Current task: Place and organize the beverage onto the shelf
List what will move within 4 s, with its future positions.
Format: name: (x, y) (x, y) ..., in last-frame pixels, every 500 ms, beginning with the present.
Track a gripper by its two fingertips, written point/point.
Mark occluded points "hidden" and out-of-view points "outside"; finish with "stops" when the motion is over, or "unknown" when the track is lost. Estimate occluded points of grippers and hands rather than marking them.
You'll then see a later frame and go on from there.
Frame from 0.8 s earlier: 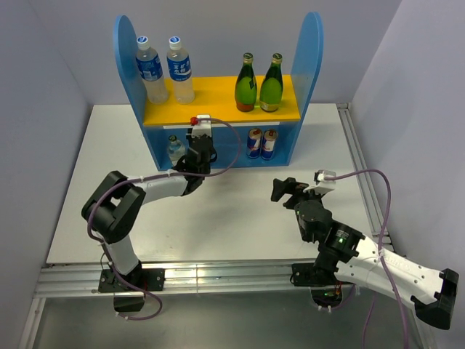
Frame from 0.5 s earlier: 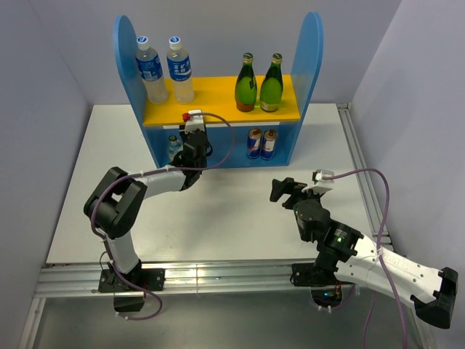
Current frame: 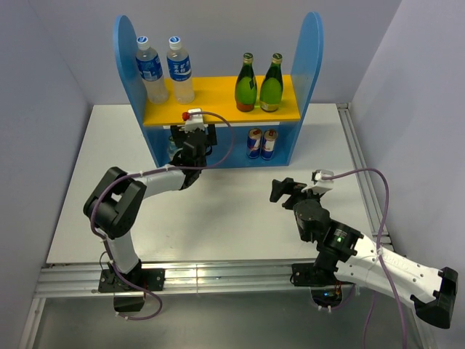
robot's left gripper: (184, 131)/(208, 128) (191, 129)/(217, 128) (182, 149)/(209, 145) (176, 166)/(186, 164) (173, 165)/(181, 163) (171, 157)/(181, 154) (162, 159)/(184, 152) (162, 163)/(187, 159) (155, 147)/(181, 147)
robot's right gripper: (274, 180)/(298, 185) (275, 180)/(299, 185) (276, 180)/(299, 185) (275, 180)/(298, 185) (274, 181)/(297, 185) (273, 181)/(296, 185) (273, 182)/(296, 186) (265, 173)/(288, 173) (298, 161)/(323, 160)

